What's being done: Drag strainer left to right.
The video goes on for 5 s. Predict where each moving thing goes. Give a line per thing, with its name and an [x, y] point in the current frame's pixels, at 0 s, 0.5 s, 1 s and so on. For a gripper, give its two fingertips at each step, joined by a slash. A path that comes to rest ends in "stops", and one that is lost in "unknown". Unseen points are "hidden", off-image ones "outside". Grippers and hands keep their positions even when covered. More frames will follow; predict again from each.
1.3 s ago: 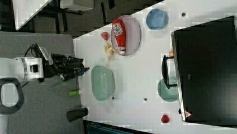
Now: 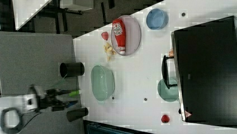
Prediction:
green oval strainer: [103, 83] [103, 83] [103, 83] [103, 83] [106, 83] [109, 83] [113, 82] [118, 80] [124, 78] [131, 77] [140, 78]
robot gripper: [71, 91]/[78, 101] [83, 87]/[87, 99] [94, 82]/[97, 95] [105, 77]/[107, 90] [108, 76]/[110, 90] [111, 75]/[114, 90] [115, 74]/[118, 90] [123, 71]/[124, 88] [130, 69]/[130, 87] [138, 68]/[138, 87] [148, 69]/[148, 88]

